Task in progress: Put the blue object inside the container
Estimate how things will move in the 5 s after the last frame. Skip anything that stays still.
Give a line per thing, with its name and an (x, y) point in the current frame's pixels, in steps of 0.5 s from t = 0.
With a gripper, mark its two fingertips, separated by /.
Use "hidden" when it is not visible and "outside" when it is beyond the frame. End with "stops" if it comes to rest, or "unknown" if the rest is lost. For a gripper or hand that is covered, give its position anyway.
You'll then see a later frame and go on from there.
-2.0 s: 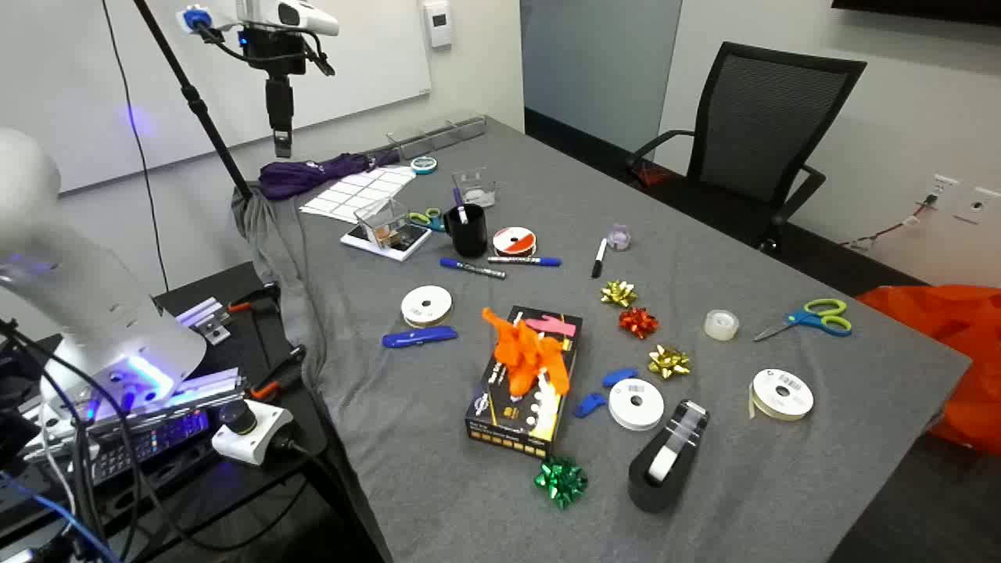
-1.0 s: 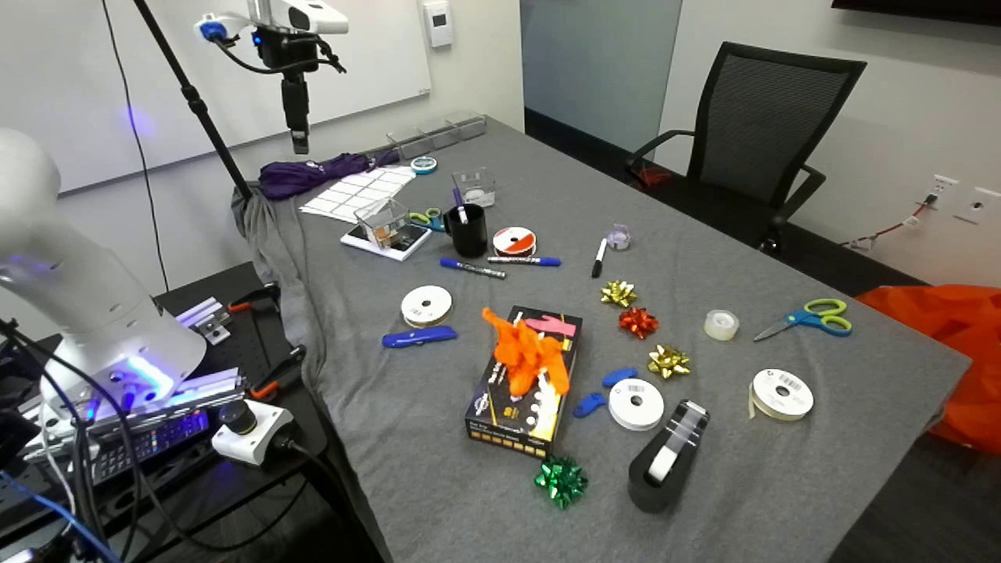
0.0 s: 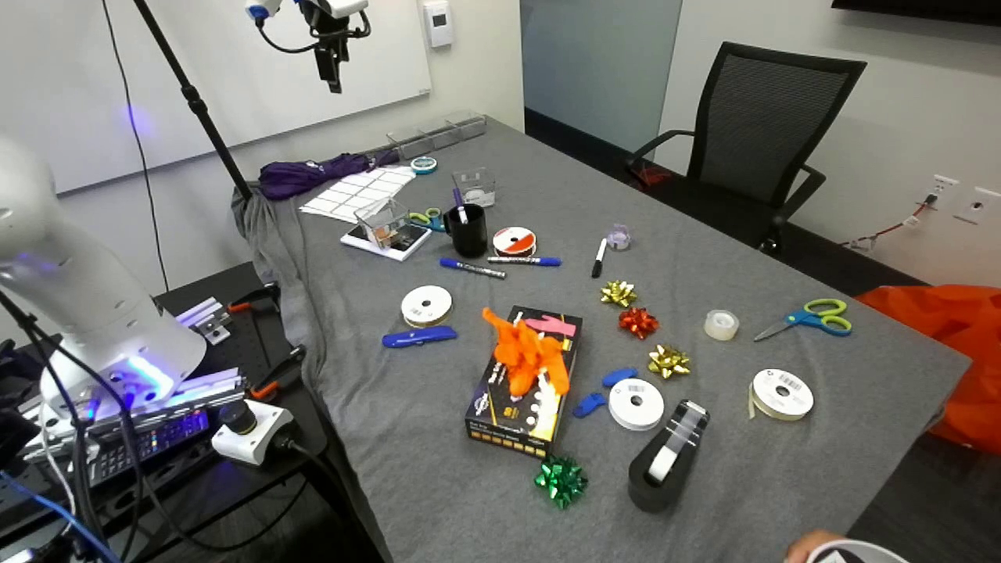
gripper: (339, 90)/(345, 61) (388, 66)/(401, 39) (394, 64)/(408, 37) (394, 90)/(410, 68) (396, 128)/(414, 112) (403, 156)/(419, 139) (426, 162)/(436, 140) (425, 162)/(435, 140) (414, 165)/(424, 147) (413, 155)/(423, 138) (420, 167)/(430, 151)

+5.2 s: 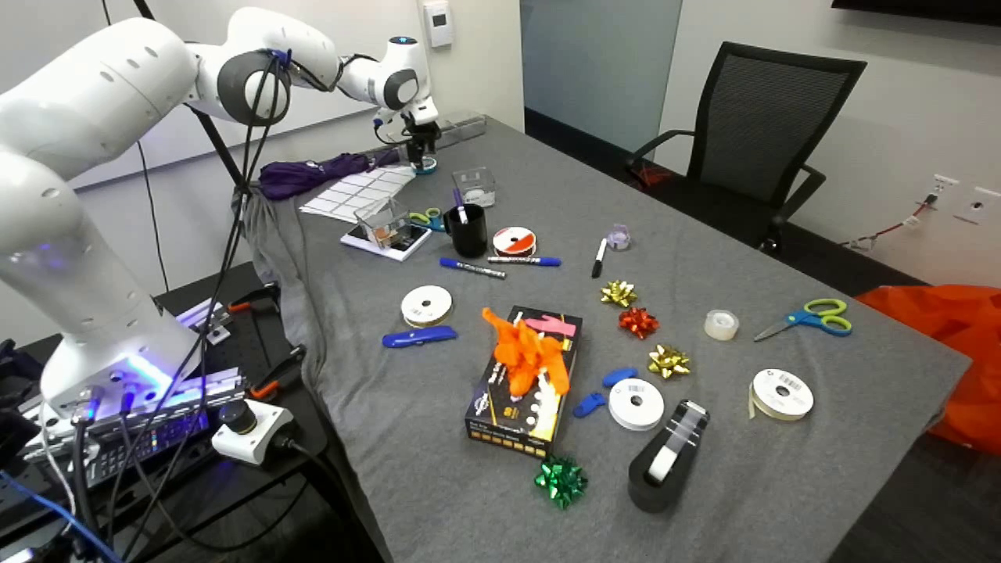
blue ribbon spool: (424, 164) (424, 164) (424, 164) (428, 161) (430, 156) (430, 153) (431, 147) (430, 137) (430, 152) (412, 163) (411, 168)
gripper: (422, 170)/(432, 153) (423, 175)/(432, 156) (420, 174)/(428, 154) (422, 170)/(427, 158) (425, 159)/(428, 152) (426, 154)/(428, 149) (427, 145)/(429, 139) (431, 135)/(432, 130) (433, 150)/(432, 144) (416, 162)/(413, 158) (417, 163)/(414, 158)

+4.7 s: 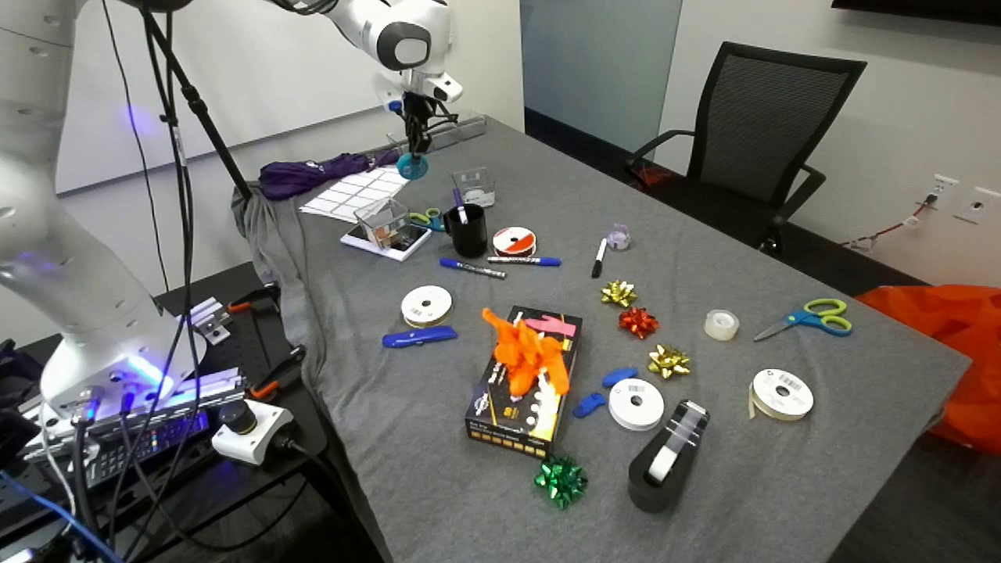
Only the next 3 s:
blue ribbon spool: (411, 166) (411, 170) (405, 191) (385, 179) (386, 193) (389, 208) (391, 219)
gripper: (417, 163)/(414, 158) (417, 166)/(414, 162) (411, 187)/(406, 182) (394, 176)/(387, 171) (379, 191)/(372, 186) (386, 200)/(380, 195) (394, 204)/(379, 190)

